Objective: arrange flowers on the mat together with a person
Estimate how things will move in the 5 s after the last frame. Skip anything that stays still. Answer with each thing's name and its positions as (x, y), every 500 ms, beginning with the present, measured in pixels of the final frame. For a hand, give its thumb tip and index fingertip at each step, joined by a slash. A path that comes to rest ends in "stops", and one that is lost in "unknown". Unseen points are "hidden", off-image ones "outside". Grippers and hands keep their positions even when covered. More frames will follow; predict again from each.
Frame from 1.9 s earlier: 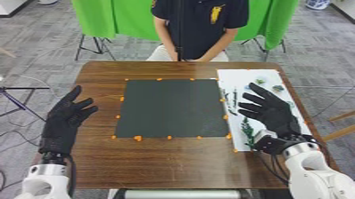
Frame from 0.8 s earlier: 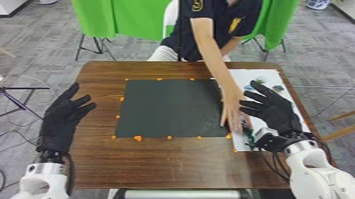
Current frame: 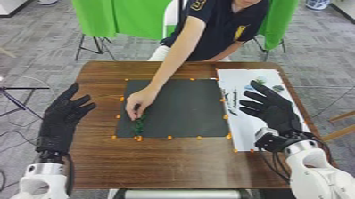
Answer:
thin forked stem with green tufts: hidden hidden hidden (291, 130) (291, 130) (291, 130) (293, 132) (296, 122) (225, 87) (174, 95) (168, 107)
right robot hand: (251, 82)/(244, 93) (268, 83)/(263, 94) (284, 84)/(282, 95) (304, 95)/(301, 104) (309, 124)/(314, 122) (298, 136)/(314, 128) (301, 139)/(310, 131) (304, 129)/(312, 122) (240, 95)/(247, 88) (181, 98)/(186, 90) (175, 109)/(179, 101)

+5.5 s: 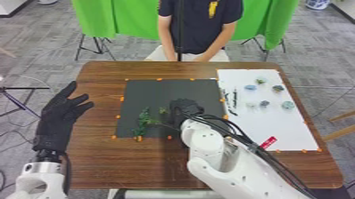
dark green V-shaped stem: (230, 102) (230, 102) (230, 102) (230, 102) (230, 102) (230, 102) (230, 102) (230, 102) (230, 102) (229, 103) (208, 114)
left robot hand: (75, 82)/(88, 96) (75, 81)/(88, 96) (75, 81)/(88, 96) (75, 82)/(88, 96) (75, 82)/(88, 96) (75, 82)/(88, 96) (74, 82)/(87, 96) (72, 83)/(85, 97) (72, 86)/(85, 99) (72, 88)/(84, 101) (73, 88)/(85, 102)
right robot hand: (169, 121)/(171, 111) (167, 116)/(172, 107) (169, 118)/(177, 108) (173, 124)/(182, 115) (169, 126)/(177, 116) (165, 127)/(172, 116) (174, 114)/(177, 109) (202, 78)/(197, 89) (245, 66)/(241, 77) (254, 76)/(246, 87) (250, 78)/(242, 90)
human hand on the left: outside outside outside outside outside outside outside outside (220, 49)/(218, 55) (222, 99)/(220, 103) (205, 110)/(200, 113)

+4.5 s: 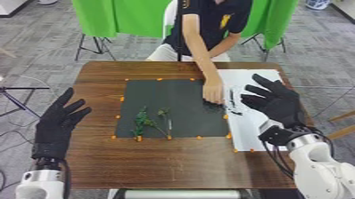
dark green V-shaped stem: (229, 103) (208, 114) (197, 120) stops
small white flower: hidden hidden hidden (251, 106) (251, 106) (251, 106) (252, 106) (219, 98) (178, 89) (134, 108) (124, 122)
left robot hand: (72, 88)/(84, 101) (73, 88)/(85, 102) (73, 88)/(86, 101) (73, 87)/(87, 100) (74, 86)/(87, 100) (73, 85)/(87, 99) (73, 84)/(87, 98) (72, 82)/(85, 96) (70, 80)/(84, 93) (82, 63)/(95, 78) (90, 55)/(102, 70)
right robot hand: (254, 76)/(246, 87) (250, 78)/(242, 90) (248, 80)/(242, 93) (249, 89)/(248, 101) (255, 102)/(257, 96) (253, 109)/(256, 100) (253, 110)/(255, 103) (222, 103)/(222, 96) (183, 94)/(181, 87) (137, 108)/(134, 101) (124, 118)/(120, 109)
human hand on the left: (222, 99)/(220, 103) (205, 110)/(200, 113) (213, 82)/(209, 86) (221, 47)/(219, 53) outside outside outside outside outside outside outside

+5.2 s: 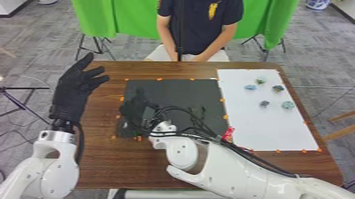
dusky violet-blue flower: (265, 104) (265, 104) (265, 104) (265, 104) hidden hidden (146, 103) stops
left robot hand: (92, 54)/(104, 69) (79, 62)/(92, 77) (68, 70)/(82, 84) (69, 75)/(83, 89) (72, 81)/(85, 94) (74, 85)/(87, 98) stops
right robot hand: (126, 121)/(121, 111) (135, 110)/(132, 98) (156, 97)/(154, 85) (224, 70)/(221, 75) (249, 77)/(245, 88) (251, 88)/(244, 99) (254, 88)/(247, 99) (254, 87)/(248, 98) (264, 84)/(258, 95) (287, 80)/(282, 89) (297, 87)/(293, 92)
human hand on the left: outside outside outside (215, 39)/(216, 46) (248, 69)/(246, 75) (251, 66)/(246, 74) (185, 82)/(180, 87) (194, 72)/(190, 77) (239, 42)/(236, 50) outside outside

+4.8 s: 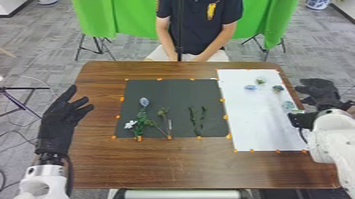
pale teal flower: (288, 105) hidden hidden hidden hidden (163, 95) hidden hidden hidden (151, 113) (151, 113)
right robot hand: (301, 81)/(295, 88) (292, 95)/(289, 96) (283, 110)/(283, 104) (258, 99)/(256, 92) (211, 94)/(207, 87) (156, 102)/(152, 94) (146, 112)/(142, 104) (148, 114)/(144, 107) (147, 114)/(141, 105) (155, 95)/(150, 86) (206, 42)/(206, 50)

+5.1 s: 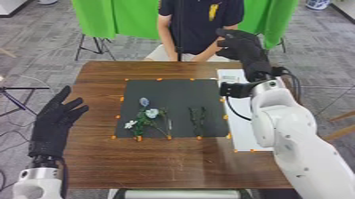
light blue rosebud: hidden (250, 88) hidden (173, 102) (167, 110) stops
left robot hand: (68, 87)/(82, 100) (68, 87)/(81, 99) (67, 88)/(80, 101) (68, 89)/(81, 102) (68, 89)/(81, 102) (68, 89)/(81, 102) (69, 89)/(82, 102) (69, 89)/(83, 101) (70, 86)/(83, 99) (71, 82)/(84, 96) (73, 81)/(87, 94)
right robot hand: (217, 31)/(217, 43) (261, 53)/(254, 65) (261, 80)/(256, 90) (256, 80)/(251, 89) (255, 79)/(249, 88) (254, 79)/(249, 89) (261, 77)/(257, 86) (276, 73)/(277, 79) (282, 77)/(285, 72) (278, 85)/(282, 75) (275, 94)/(277, 85)
human hand on the left: outside (206, 51)/(205, 58) (255, 85)/(251, 90) (173, 99)/(169, 103) (175, 98)/(171, 101) (216, 64)/(213, 68) (241, 43)/(239, 49) outside outside outside outside

